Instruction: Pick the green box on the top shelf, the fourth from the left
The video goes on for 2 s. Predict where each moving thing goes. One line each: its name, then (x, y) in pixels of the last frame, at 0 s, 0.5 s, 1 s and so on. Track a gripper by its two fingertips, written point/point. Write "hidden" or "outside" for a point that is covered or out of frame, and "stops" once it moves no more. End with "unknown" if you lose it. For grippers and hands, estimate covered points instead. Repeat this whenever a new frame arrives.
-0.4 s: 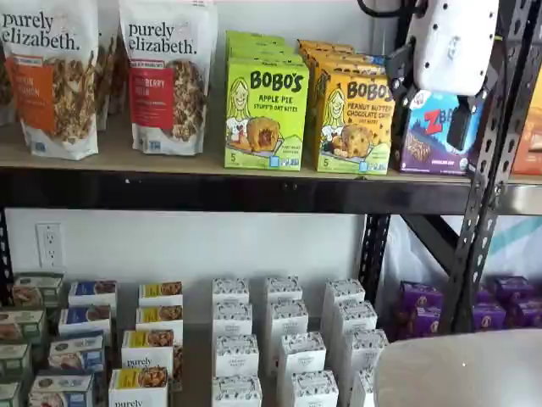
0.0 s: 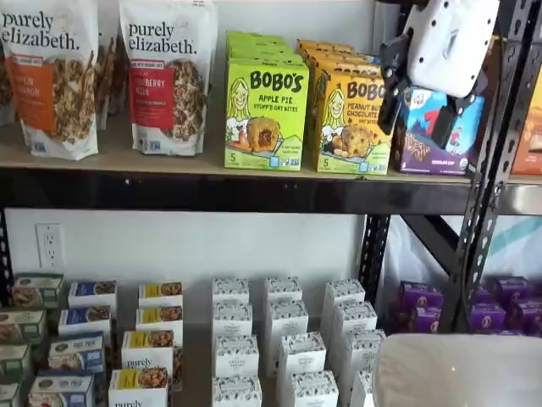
robot gripper: (386, 133)/(440, 148) (371, 121)/(424, 133) (341, 101)/(393, 113) (311, 82)/(362, 93) (280, 62)/(331, 73)

